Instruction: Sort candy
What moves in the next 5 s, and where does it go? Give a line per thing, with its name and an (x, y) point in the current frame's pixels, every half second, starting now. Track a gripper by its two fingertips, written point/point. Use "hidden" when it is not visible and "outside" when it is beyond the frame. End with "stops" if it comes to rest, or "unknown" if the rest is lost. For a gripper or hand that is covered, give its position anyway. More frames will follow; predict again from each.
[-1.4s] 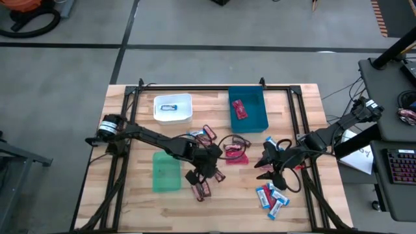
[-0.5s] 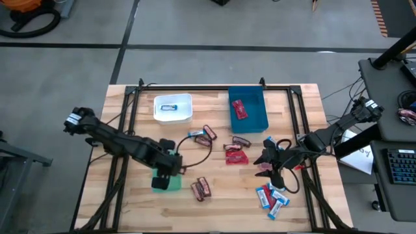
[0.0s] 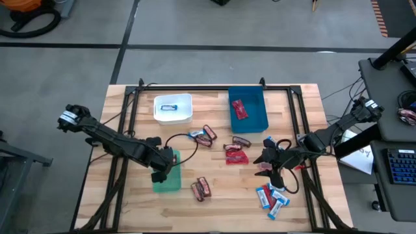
red candy packet: (266, 164) (266, 164) (266, 164) (266, 164) hidden hidden hidden hidden (253, 167) stops
robot's left gripper: (164, 160)/(164, 162) (164, 158)/(165, 162) (168, 157)/(169, 164) (189, 159)/(187, 166) (194, 150)/(194, 157) (193, 148)/(195, 156) (194, 149)/(195, 156) (207, 162)/(207, 170) (212, 163)/(212, 171) (212, 157)/(212, 164) (209, 154)/(209, 161)
robot's right gripper: (255, 174)/(254, 164) (255, 174)/(254, 164) (254, 171)/(255, 163) (262, 167)/(266, 161) (269, 175)/(271, 166) (270, 169)/(271, 161) (269, 166)/(269, 166) (258, 164)/(258, 164) (260, 160)/(260, 160) (252, 172)/(257, 168) (252, 170)/(259, 166)

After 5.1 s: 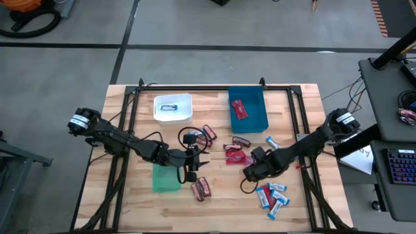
red candy packet: (252, 164) (249, 161) (246, 157) (244, 153) (240, 153) (237, 153) (236, 153) (235, 153) (235, 155) (235, 155) (234, 149)
robot's left gripper: (209, 154)/(209, 161) (210, 161)/(209, 168) (213, 164)/(212, 171) (224, 160)/(224, 167) (230, 152)/(230, 159) (231, 151)/(231, 158) (233, 149)/(233, 156) (233, 149)/(233, 149) (229, 160)/(229, 160) stops
robot's right gripper: (252, 170)/(259, 166) (254, 168)/(256, 167) (259, 163)/(260, 162) (247, 152)/(247, 152) (241, 156)/(241, 155) (238, 152)/(238, 152) (236, 148)/(236, 148) (234, 151)/(235, 149) (236, 163)/(239, 152) (234, 162)/(236, 154) (234, 155)/(234, 154)

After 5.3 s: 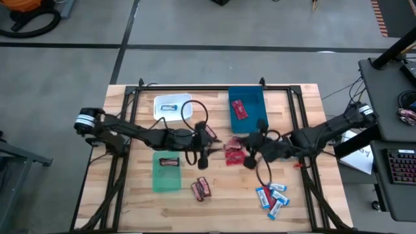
red candy packet: (233, 146) (242, 124) hidden hidden (244, 113) stops
robot's left gripper: (222, 142)/(223, 148) (207, 132)/(209, 139) (208, 134)/(209, 141) (208, 134)/(209, 141) (209, 137)/(211, 143) (208, 147)/(208, 153) (207, 148)/(207, 155) (206, 141)/(206, 149) (204, 140)/(204, 146) (205, 142)/(205, 144) (201, 153)/(201, 155)
robot's right gripper: (237, 138)/(237, 138) (253, 99)/(253, 99) (255, 93)/(255, 93) (247, 98)/(248, 97) (237, 101)/(241, 97) (236, 116)/(239, 111) (240, 143)/(241, 137) (241, 150)/(242, 145) stops

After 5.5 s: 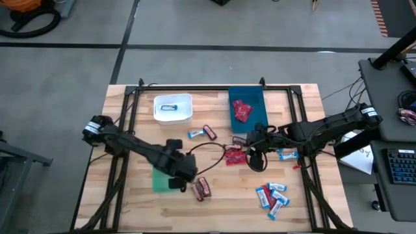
blue and white candy bar: (274, 144) hidden hidden hidden hidden hidden hidden (253, 157) (241, 162) (232, 167) (232, 168)
robot's left gripper: (180, 163)/(180, 164) (170, 165)/(170, 167) (169, 165)/(170, 169) (177, 166)/(177, 172) (181, 153)/(181, 157) (179, 139)/(180, 143) (190, 156)/(190, 161) (198, 160)/(198, 166) (215, 156)/(216, 166) (225, 164)/(224, 175) (231, 164)/(230, 174)
robot's right gripper: (242, 152)/(243, 147) (243, 155)/(245, 149) (244, 156)/(245, 151) (256, 155)/(259, 151) (274, 149)/(278, 145) (274, 147)/(278, 144) (273, 148)/(274, 147) (267, 157)/(268, 156) (239, 165)/(239, 164) (231, 172)/(231, 171) (231, 171)/(230, 169)

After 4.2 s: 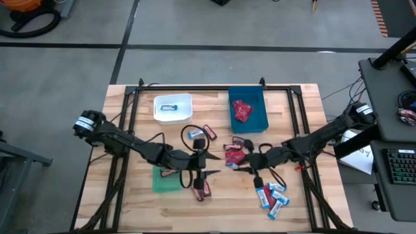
blue and white candy bar: (233, 166) (232, 167) (231, 168) hidden hidden hidden hidden hidden hidden (175, 114) (175, 114)
robot's left gripper: (221, 160)/(221, 170) (228, 165)/(227, 175) (231, 166)/(231, 170) (226, 158)/(226, 158) (181, 113)/(181, 113) (170, 101)/(171, 102) (170, 102)/(173, 104) (184, 109)/(187, 113) (201, 135)/(202, 140) (204, 145)/(204, 150) (217, 148)/(217, 153)
robot's right gripper: (233, 170)/(233, 168) (231, 171)/(231, 170) (230, 170)/(230, 167) (231, 162)/(231, 153) (233, 159)/(233, 149) (233, 159)/(233, 149) (233, 155)/(235, 145) (236, 150)/(239, 142) (245, 156)/(248, 147) (248, 160)/(250, 151) (250, 162)/(252, 153)

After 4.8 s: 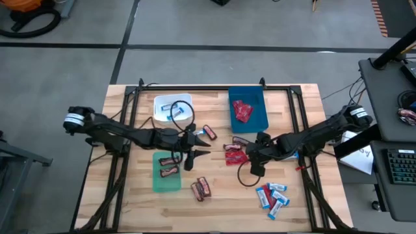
brown candy bar: (233, 148) (233, 147) (234, 147) (235, 146) (235, 146) (236, 147) (236, 148) (233, 148) (198, 157) (170, 165) (166, 171)
robot's left gripper: (211, 147)/(211, 152) (225, 148)/(225, 153) (230, 147)/(230, 151) (230, 144)/(231, 151) (232, 142)/(232, 150) (233, 142)/(234, 149) (233, 148)/(234, 149) (230, 146)/(230, 148) (193, 155)/(193, 157) (163, 165)/(164, 167) (159, 171)/(161, 175)

